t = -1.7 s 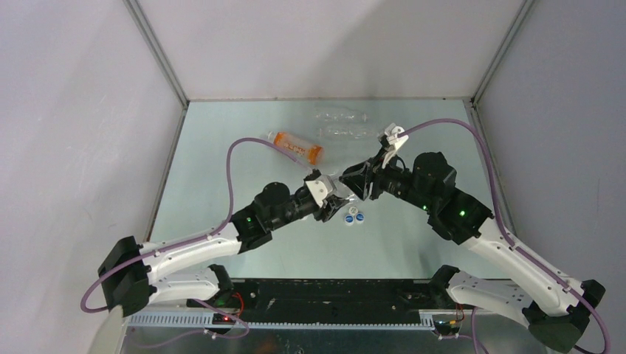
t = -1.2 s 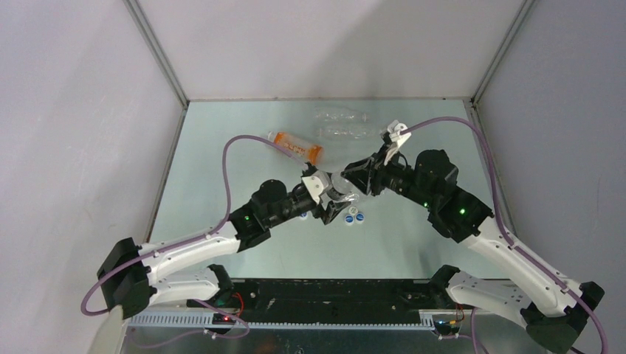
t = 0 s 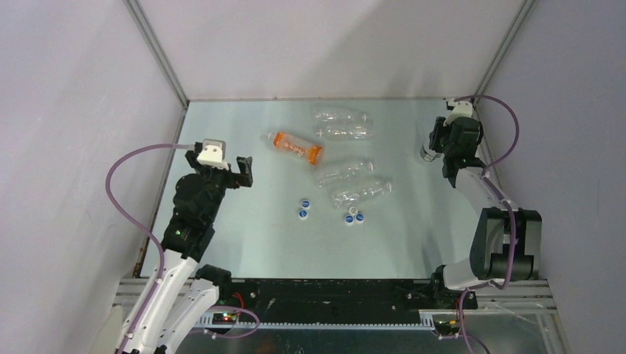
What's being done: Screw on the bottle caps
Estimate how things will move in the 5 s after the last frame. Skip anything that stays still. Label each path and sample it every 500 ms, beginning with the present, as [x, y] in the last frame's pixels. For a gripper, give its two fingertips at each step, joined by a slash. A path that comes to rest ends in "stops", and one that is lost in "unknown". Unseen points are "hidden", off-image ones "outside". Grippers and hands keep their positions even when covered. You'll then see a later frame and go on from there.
robot's left gripper: [218, 153]/[249, 157] [215, 154]/[247, 157] [216, 154]/[247, 158] [215, 153]/[247, 157] [212, 172]/[242, 168] [216, 184]/[244, 176] [237, 180]/[264, 173] [278, 156]/[302, 163] [319, 159]/[335, 175] [333, 162]/[344, 180] [339, 172]/[348, 186]
robot's right gripper: [434, 134]/[442, 134] [433, 138]/[441, 139] [429, 142]/[443, 142] [430, 141]/[450, 143] [438, 141]/[469, 150] [430, 157]/[461, 165] [410, 179]/[439, 185] [401, 193]/[428, 201] [394, 205]/[422, 210] [392, 207]/[419, 211] [392, 211]/[419, 214]

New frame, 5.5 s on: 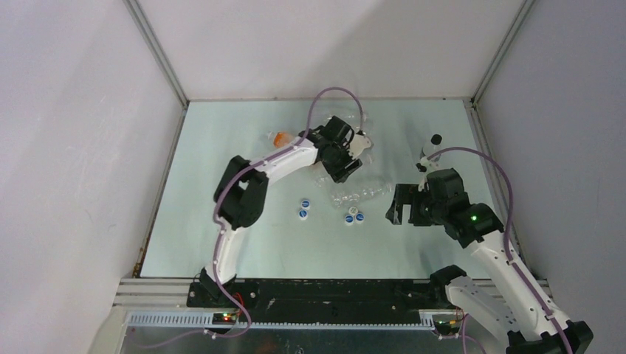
clear plastic bottle: [343, 170] [307, 129] [258, 153] [259, 170] [266, 183] [289, 191] [307, 195] [313, 200] [311, 202] [309, 206] [306, 210]
blue and white bottle cap: [349, 219] [349, 219] [349, 219] hidden hidden hidden [359, 184] [350, 190] [342, 196] [339, 201] [335, 205]
robot's left gripper: [337, 167]/[345, 181] [301, 135]/[317, 147] [248, 159]/[268, 168] [245, 176]/[263, 186] [254, 183]/[270, 195] [276, 193]/[287, 209] [299, 191]/[303, 210] [306, 195]/[305, 214] [305, 197]/[303, 216] [303, 202]/[301, 220] [299, 209]/[295, 226]
robot's right gripper: [388, 215]/[415, 215] [362, 225]/[387, 216] [343, 229]/[366, 222] [339, 224]/[356, 220] [342, 219]/[350, 217] [341, 208]/[347, 205] [356, 186]/[359, 180] [348, 194]/[349, 185] [340, 199]/[339, 190] [337, 201]/[335, 192] [335, 209]/[332, 200]

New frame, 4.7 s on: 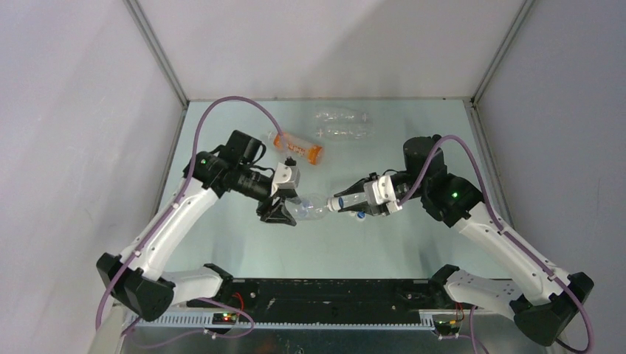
clear plastic bottle: [308, 207] [307, 207] [310, 194] [314, 181] [315, 187] [318, 197] [320, 205] [317, 200] [318, 194] [323, 192] [327, 201]
blue and white bottle cap: [337, 203] [333, 203] [332, 189] [331, 176] [333, 182] [338, 192] [341, 201] [338, 197] [335, 194] hidden [348, 201]
robot's left gripper: [301, 206]/[297, 223] [298, 207]/[297, 225] [297, 181]/[303, 198] [298, 170]/[308, 185] [299, 179]/[305, 197] [312, 203]/[311, 221] [312, 205]/[310, 223] [310, 206]/[308, 224] [297, 180]/[302, 197] [302, 176]/[307, 192] [315, 202]/[314, 220]
robot's right gripper: [337, 207]/[334, 198] [332, 207]/[330, 198] [326, 186]/[329, 181] [332, 173]/[337, 172] [338, 190]/[348, 166] [347, 212]/[346, 180] [345, 212]/[342, 192] [340, 208]/[338, 197] [333, 190]/[337, 186] [340, 186]/[350, 171] [352, 212]/[351, 191]

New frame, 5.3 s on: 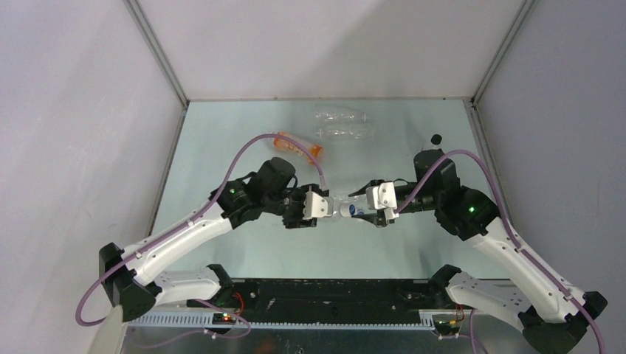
clear plastic bottle: [327, 207] [328, 207] [323, 192] [322, 180] [327, 197] [327, 199] [324, 197] [328, 188] [328, 193] stops
blue and white bottle cap: [349, 209] [349, 208] [338, 186] [342, 174] [349, 194] [348, 197] [345, 195] [343, 183] [345, 189] [347, 194] [345, 187]
robot's left gripper: [316, 204]/[315, 222] [318, 204]/[317, 222] [306, 179]/[310, 196] [308, 169]/[313, 187] [317, 195]/[316, 213] [317, 198]/[315, 217] [313, 192]/[315, 211] [309, 174]/[318, 188] [306, 170]/[315, 185] [319, 191]/[323, 209] [322, 195]/[325, 213]
robot's right gripper: [351, 215]/[348, 197] [348, 212]/[347, 203] [339, 184]/[342, 182] [348, 180]/[357, 163] [354, 204]/[354, 183] [348, 206]/[346, 190] [341, 196]/[343, 187] [344, 179]/[350, 177] [345, 178]/[358, 166] [347, 201]/[350, 179] [344, 197]/[344, 191]

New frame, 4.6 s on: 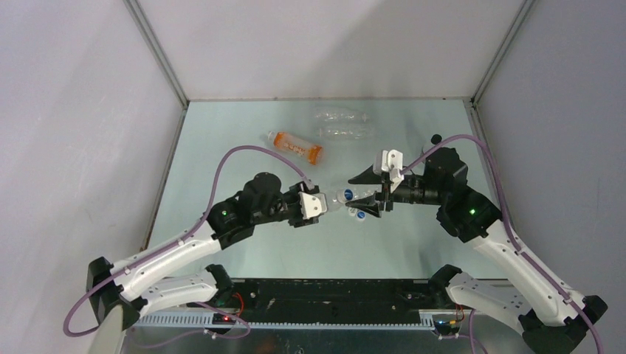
clear plastic bottle: [328, 199] [327, 195] [326, 190] [325, 186] [325, 183] [326, 183] [328, 182] [330, 182] [336, 183] [385, 175] [442, 166]
blue and white bottle cap: [347, 195] [345, 186] [342, 178] [341, 171] [339, 165] [341, 163] [343, 161] [346, 163] hidden hidden hidden
robot's left gripper: [320, 193]/[323, 212] [321, 195]/[325, 213] [316, 185]/[325, 201] [319, 180]/[330, 195] [322, 178]/[334, 192] [322, 175]/[337, 194] [326, 178]/[337, 193] [329, 181]/[339, 196] [329, 181]/[339, 196] [303, 175]/[325, 196] [249, 173]/[277, 182]
robot's right gripper: [346, 202]/[348, 182] [344, 194]/[344, 191] [336, 183]/[344, 175] [329, 178]/[339, 169] [329, 172]/[338, 164] [334, 170]/[342, 161] [334, 170]/[342, 162] [332, 167]/[345, 153] [337, 162]/[343, 155] [390, 148]/[398, 145] [457, 147]/[467, 148]

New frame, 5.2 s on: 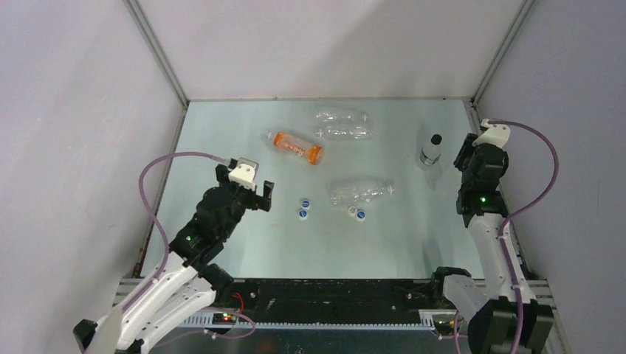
clear plastic bottle: [361, 193] [361, 193] [361, 193] [361, 193] [361, 193] [361, 193] [361, 193] [361, 193] [358, 190] [347, 177] [317, 164]
robot's left gripper: [243, 172]/[272, 182] [239, 174]/[268, 187] [237, 174]/[266, 187] [237, 174]/[266, 187] [247, 175]/[274, 190] [284, 169]/[307, 185] [339, 164]/[354, 185] [359, 180]/[367, 202] [353, 189]/[357, 203] [339, 174]/[345, 188] [303, 166]/[314, 180]
robot's right gripper: [467, 147]/[476, 149] [465, 142]/[474, 144] [461, 143]/[471, 145] [456, 146]/[475, 150] [457, 147]/[491, 155] [445, 160]/[479, 165] [430, 176]/[462, 180] [424, 183]/[455, 184] [413, 190]/[443, 188] [398, 194]/[425, 191] [373, 200]/[399, 193]

